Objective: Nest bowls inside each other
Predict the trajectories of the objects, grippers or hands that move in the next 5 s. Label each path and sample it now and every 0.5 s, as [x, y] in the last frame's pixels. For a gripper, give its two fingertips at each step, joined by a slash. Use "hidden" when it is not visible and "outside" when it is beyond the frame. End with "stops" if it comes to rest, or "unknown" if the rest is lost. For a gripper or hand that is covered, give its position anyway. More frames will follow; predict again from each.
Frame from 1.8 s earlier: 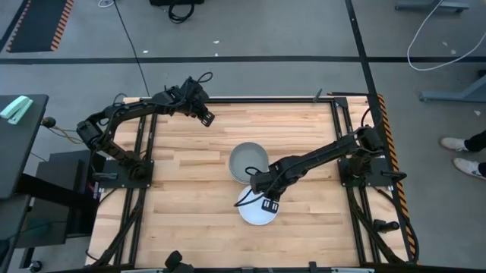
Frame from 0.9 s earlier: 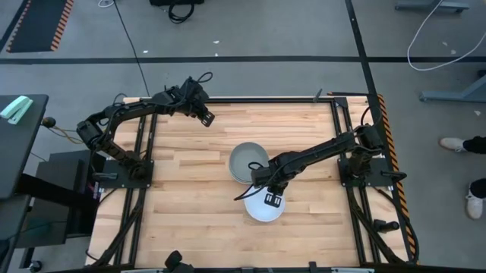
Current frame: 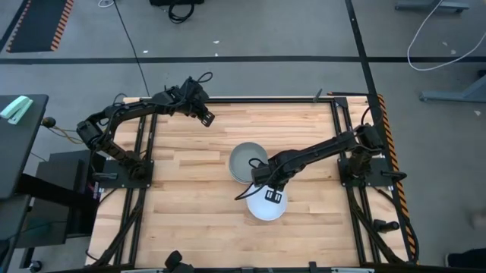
white bowl: [267, 200] [268, 199] [270, 199] [272, 201] [275, 201] [273, 190] [259, 166] [249, 150] [249, 153] [248, 161] [245, 164]
robot's right gripper: [276, 185]/[277, 180] [277, 183]/[278, 179] [276, 186]/[277, 182] [278, 186]/[278, 184] [281, 187]/[281, 187] [278, 174]/[278, 174] [265, 147]/[265, 147] [259, 132]/[259, 132] [258, 139]/[258, 139] [256, 147]/[256, 147] [253, 152]/[253, 152]

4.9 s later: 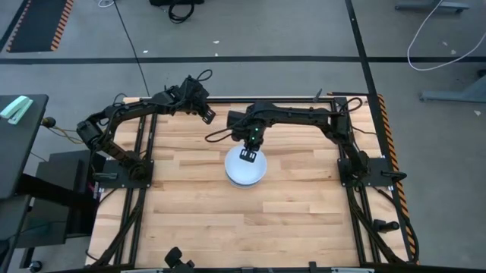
robot's left gripper: [210, 108]/[210, 108] [209, 108]/[210, 108] [210, 107]/[210, 108] [211, 106]/[212, 106] [213, 108]/[214, 109] [229, 114]/[230, 115] [230, 143]/[231, 145] [232, 145]/[232, 146] [232, 154]/[232, 156] stops
robot's right gripper: [252, 151]/[252, 151] [252, 151]/[252, 151] [252, 147]/[253, 145] [251, 146]/[252, 143] [251, 148]/[252, 145] [251, 146]/[252, 143] [251, 146]/[252, 143] [248, 146]/[250, 143] [248, 147]/[249, 144] [247, 147]/[248, 144] [253, 144]/[254, 141]

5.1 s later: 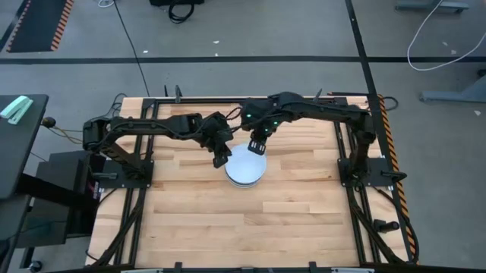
robot's left gripper: [231, 153]/[232, 154] [231, 150]/[231, 152] [231, 150]/[231, 152] [230, 150]/[231, 152] [229, 151]/[229, 153] [230, 150]/[231, 152] [231, 142]/[231, 144] [229, 136]/[230, 138] [227, 125]/[228, 127] [214, 121]/[214, 123] [194, 126]/[194, 129]
robot's right gripper: [253, 142]/[255, 138] [253, 150]/[253, 150] [256, 149]/[256, 149] [256, 155]/[256, 155] [252, 157]/[252, 157] [248, 160]/[248, 160] [249, 170]/[249, 170] [247, 167]/[247, 167] [254, 159]/[254, 159] [275, 157]/[275, 157] [299, 170]/[299, 169]

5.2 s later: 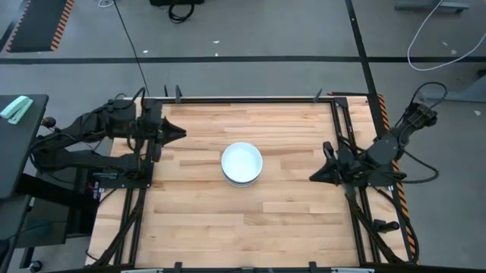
robot's left gripper: [187, 131]/[187, 134] [187, 144]/[186, 147] [176, 149]/[175, 152] [161, 146]/[160, 149] [167, 149]/[166, 152] [174, 150]/[173, 152] [152, 143]/[152, 146] [153, 143]/[152, 147] [167, 151]/[166, 154] [169, 159]/[168, 162] [175, 162]/[174, 165]
robot's right gripper: [309, 179]/[309, 178] [324, 179]/[324, 178] [354, 194]/[353, 193] [362, 180]/[360, 179] [355, 179]/[354, 178] [349, 185]/[348, 184] [356, 176]/[355, 175] [363, 168]/[362, 168] [359, 175]/[358, 174] [364, 186]/[363, 185] [360, 191]/[359, 190]

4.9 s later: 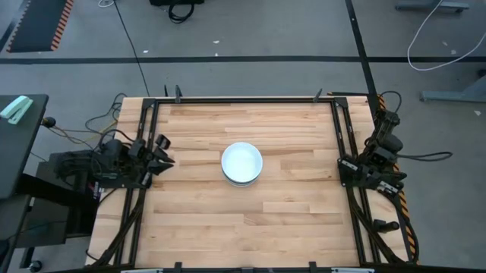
robot's left gripper: [174, 162]/[173, 165] [177, 163]/[175, 166] [187, 159]/[187, 162] [189, 155]/[189, 157] [190, 152]/[190, 154] stops
robot's right gripper: [362, 189]/[361, 188] [357, 193]/[356, 192] [338, 197]/[337, 196] [319, 190]/[319, 189] [308, 179]/[308, 178] [306, 174]/[306, 173] stops

